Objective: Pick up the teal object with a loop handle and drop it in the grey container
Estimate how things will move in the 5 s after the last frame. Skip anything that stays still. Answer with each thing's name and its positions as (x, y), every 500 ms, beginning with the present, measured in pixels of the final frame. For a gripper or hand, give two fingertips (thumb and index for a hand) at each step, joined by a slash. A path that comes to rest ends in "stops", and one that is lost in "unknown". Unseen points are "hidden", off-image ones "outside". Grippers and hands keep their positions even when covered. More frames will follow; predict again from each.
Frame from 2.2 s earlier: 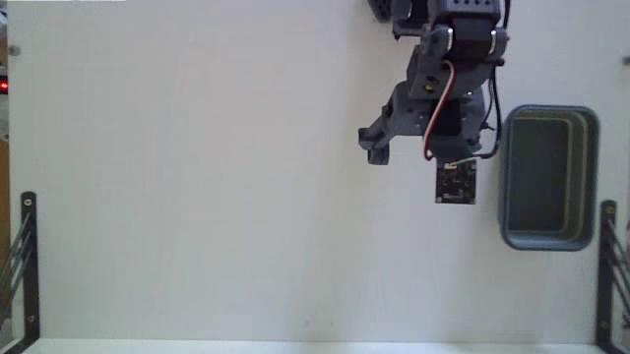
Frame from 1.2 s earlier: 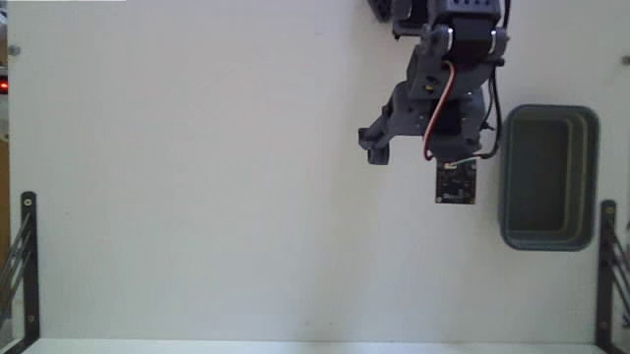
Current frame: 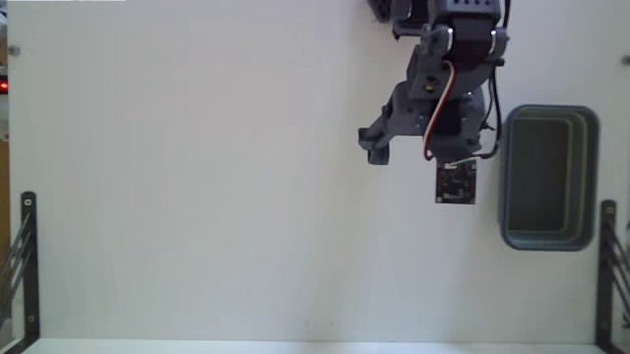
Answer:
teal object with loop handle: hidden hidden hidden hidden hidden hidden hidden hidden (291, 118) (359, 191) (359, 192)
hand: outside outside outside outside outside outside outside outside (314, 117)/(274, 142) (387, 174)/(343, 213) outside

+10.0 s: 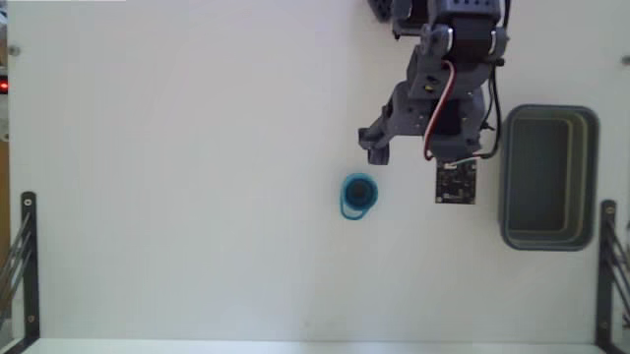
gripper: (431, 153)/(426, 72) (431, 153)/(426, 72) (431, 153)/(426, 72) (431, 153)/(426, 72) (405, 151)/(413, 71) (400, 150)/(411, 71) (400, 150)/(411, 71) (391, 178)/(404, 96) (383, 212)/(396, 130) (381, 220)/(394, 138) (381, 224)/(393, 143)

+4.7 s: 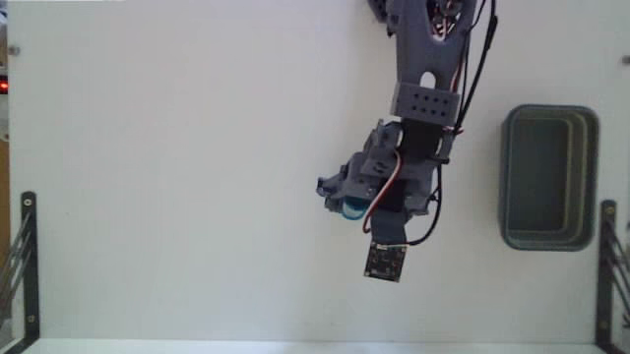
gripper: (381, 220)/(394, 138) (380, 224)/(393, 143) (379, 223)/(391, 143) (378, 222)/(390, 144) (377, 221)/(389, 144) (376, 219)/(388, 143) (376, 219)/(388, 143) (375, 217)/(387, 142) (375, 220)/(387, 145) stops

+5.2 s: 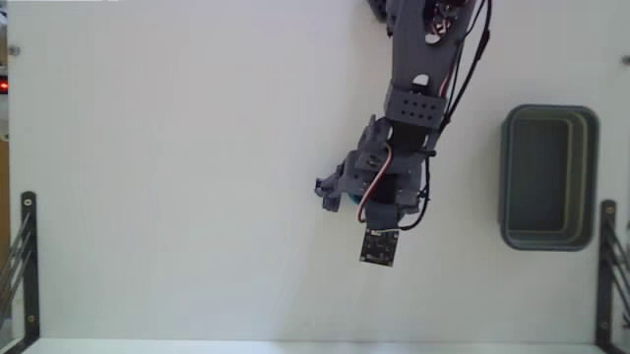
gripper: (375, 220)/(385, 151) (374, 221)/(385, 155) (374, 221)/(384, 159) (374, 222)/(383, 163) (373, 222)/(382, 167) (373, 223)/(381, 172) (373, 223)/(380, 176) (373, 223)/(380, 180) (373, 224)/(379, 182) stops

